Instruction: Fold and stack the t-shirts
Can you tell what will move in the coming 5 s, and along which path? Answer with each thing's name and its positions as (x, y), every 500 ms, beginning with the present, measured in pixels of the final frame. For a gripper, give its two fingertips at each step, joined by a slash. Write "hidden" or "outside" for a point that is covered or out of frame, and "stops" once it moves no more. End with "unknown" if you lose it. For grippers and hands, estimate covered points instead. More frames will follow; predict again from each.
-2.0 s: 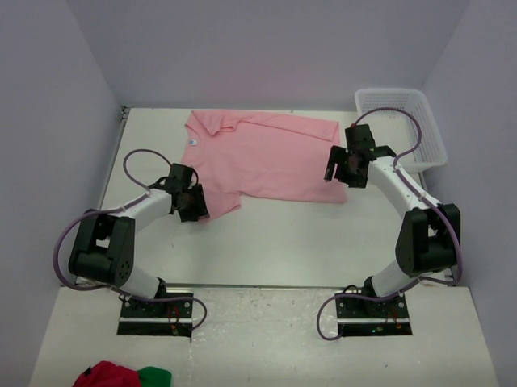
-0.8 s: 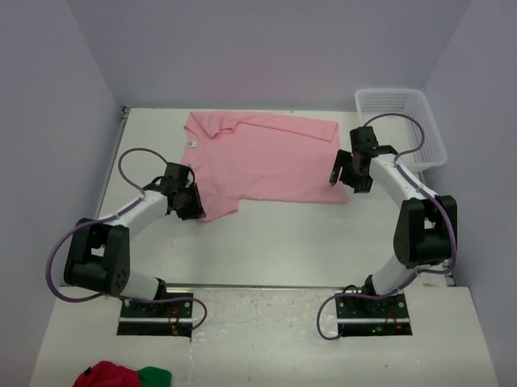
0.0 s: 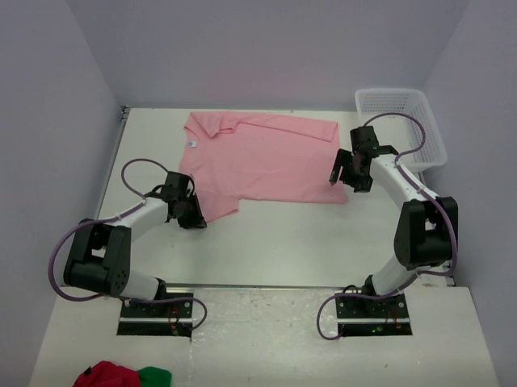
pink t-shirt: (258, 161) (258, 161) (258, 161) (258, 161) (258, 162) (258, 162) (258, 162) (258, 162) (257, 162) (255, 161) (237, 170)
robot's left gripper: (204, 225)/(206, 225) (199, 223)/(204, 221) (199, 216)/(203, 215) (199, 221)/(204, 219) (200, 220)/(200, 220) (197, 207)/(197, 207) (198, 207)/(198, 207) (199, 206)/(199, 206) (198, 205)/(198, 205) (191, 194)/(191, 194) (165, 150)/(165, 150)
robot's right gripper: (333, 184)/(353, 190) (333, 183)/(353, 189) (333, 183)/(353, 189) (333, 183)/(353, 189) (335, 184)/(355, 190) (336, 197)/(353, 202) (336, 200)/(347, 204) (339, 202)/(342, 204) (341, 203)/(341, 203) (328, 194)/(328, 194) (334, 148)/(334, 148)

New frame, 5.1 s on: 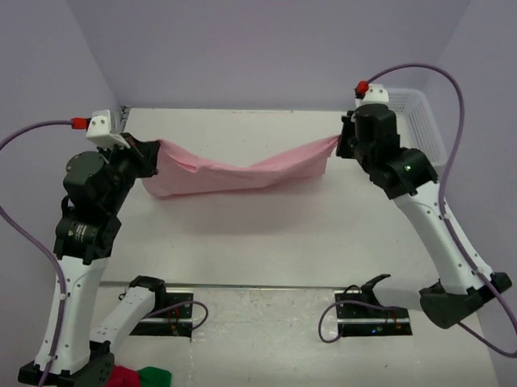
pink t-shirt: (233, 172) (231, 169) (230, 209) (248, 214) (264, 182) (269, 176) (273, 177) (274, 183) (273, 187) stops
robot's left gripper: (158, 142)/(158, 142) (67, 98)/(67, 98) (99, 83)/(99, 83) (203, 99)/(203, 99) (217, 115)/(217, 115) (214, 107)/(214, 107) (219, 115)/(219, 115) (220, 134)/(220, 134) (218, 153)/(218, 153) (218, 167)/(218, 167) (215, 175)/(217, 175)
robot's right gripper: (341, 137)/(341, 137) (419, 114)/(419, 114) (397, 126)/(397, 126) (332, 127)/(332, 127) (331, 118)/(331, 118) (358, 114)/(358, 114) (354, 116)/(354, 116) (353, 127)/(353, 127) (351, 143)/(351, 143) (351, 148)/(351, 148) (352, 149)/(352, 149)

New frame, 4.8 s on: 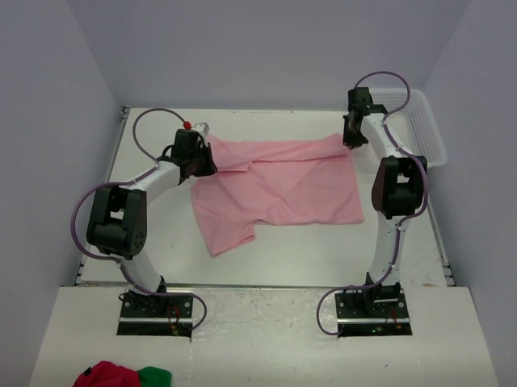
pink t-shirt: (273, 188) (273, 188) (273, 188) (273, 188) (273, 188) (273, 188) (273, 188) (273, 188) (272, 188) (262, 187) (254, 186)
robot's left gripper: (217, 170)/(217, 170) (212, 190)/(224, 187) (200, 121)/(215, 117) (203, 144)/(214, 141) (202, 142)/(206, 140) (201, 145)/(201, 145) (180, 149)/(180, 149) (203, 128)/(203, 128) (217, 148)/(217, 148) (202, 154)/(202, 154) (197, 152)/(197, 152)
robot's right gripper: (352, 148)/(352, 148) (352, 149)/(352, 149) (343, 148)/(352, 149) (345, 133)/(353, 133) (345, 136)/(350, 136) (341, 141)/(341, 141) (345, 145)/(345, 145) (348, 145)/(348, 145) (347, 151)/(347, 151) (346, 141)/(346, 141) (331, 160)/(331, 160)

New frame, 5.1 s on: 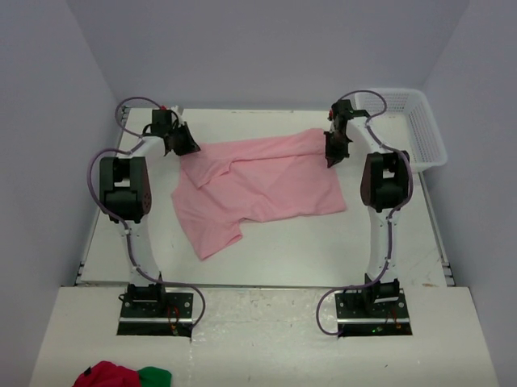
pink t-shirt: (254, 186) (253, 188) (252, 195) (252, 197) (252, 196) (251, 197) (250, 198) (249, 197) (247, 196) (243, 192) (242, 192)
robot's left gripper: (201, 149)/(201, 149) (251, 145)/(251, 145) (247, 151)/(247, 151) (255, 156)/(255, 156) (247, 159)/(247, 159) (245, 163)/(245, 163) (244, 164)/(244, 164) (244, 164)/(244, 164) (242, 160)/(242, 160) (241, 156)/(241, 156) (238, 149)/(239, 149)
robot's right gripper: (329, 166)/(329, 166) (325, 184)/(325, 184) (325, 206)/(325, 206) (322, 156)/(330, 157) (332, 153)/(341, 155) (329, 149)/(338, 151) (328, 156)/(335, 158) (333, 156)/(333, 156) (334, 160)/(334, 160) (334, 161)/(335, 161) (335, 145)/(342, 147)

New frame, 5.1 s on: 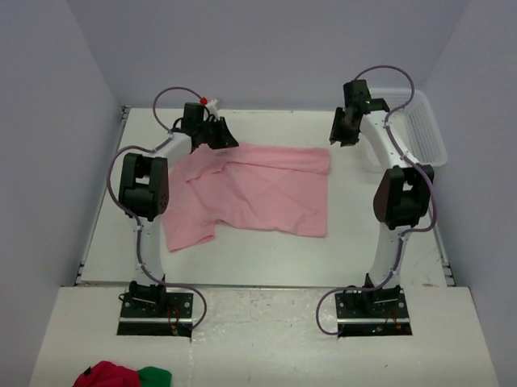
robot's left gripper: (237, 145)/(238, 145) (198, 184)/(209, 180) (180, 225)/(190, 218) (168, 238)/(176, 231) (163, 251)/(172, 244) (165, 252)/(174, 246) (174, 246)/(174, 246) (175, 233)/(175, 233) (173, 227)/(173, 227) stops
robot's right gripper: (333, 144)/(340, 145) (304, 198)/(311, 198) (310, 207)/(318, 207) (311, 208)/(319, 208) (311, 208)/(318, 208) (311, 208)/(318, 208) (312, 208)/(319, 208) (316, 228)/(322, 230) (320, 237)/(326, 239) stops

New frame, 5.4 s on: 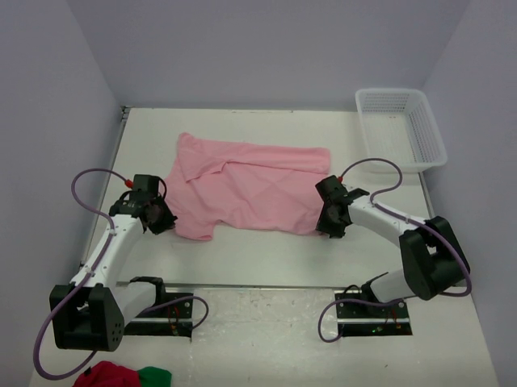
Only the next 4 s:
pink t-shirt: (243, 189) (243, 189) (243, 189) (246, 191) (248, 191) (248, 184) (249, 182) (249, 179) (250, 175)
robot's left gripper: (173, 225)/(173, 225) (173, 225)/(173, 225) (172, 224)/(172, 224) (167, 221)/(167, 221) (170, 205)/(170, 205) (175, 171)/(175, 171) (181, 157)/(181, 157) (184, 150)/(184, 150) (188, 148)/(188, 148)
robot's right gripper: (321, 233)/(329, 236) (321, 231)/(323, 232) (323, 226)/(323, 226) (332, 226)/(332, 226) (333, 225)/(333, 225) (331, 204)/(331, 204) (332, 192)/(332, 192) (333, 180)/(333, 180) (329, 171)/(329, 171)

